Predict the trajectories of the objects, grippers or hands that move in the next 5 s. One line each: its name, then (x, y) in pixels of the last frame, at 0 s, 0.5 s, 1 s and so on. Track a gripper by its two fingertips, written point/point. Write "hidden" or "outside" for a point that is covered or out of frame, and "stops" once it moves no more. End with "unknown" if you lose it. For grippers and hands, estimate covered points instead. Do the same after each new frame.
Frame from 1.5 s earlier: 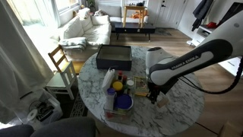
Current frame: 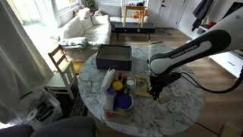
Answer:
wooden block with white base: (164, 102) (161, 98) (159, 97) (158, 95) (153, 88) (147, 82) (142, 76) (138, 75) (134, 75) (132, 75) (132, 76)
gripper: (157, 99)/(155, 100) (156, 95)/(154, 96) (155, 94)/(153, 94) (154, 92)/(151, 92) (149, 80)/(146, 80) (148, 78)/(145, 77) (144, 74)/(141, 73) (140, 74)/(137, 73) (136, 74)/(134, 72) stops

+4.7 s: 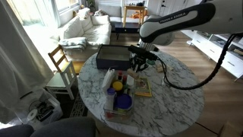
gripper: (136, 75)/(133, 74) (136, 75)/(134, 74) (136, 76)/(134, 75) (136, 76)/(134, 75) (136, 76)/(134, 75) (136, 76)/(134, 75) (138, 77)/(132, 74) (142, 73)/(131, 67) (145, 56)/(133, 51) (147, 50)/(134, 47) (148, 52)/(139, 52)

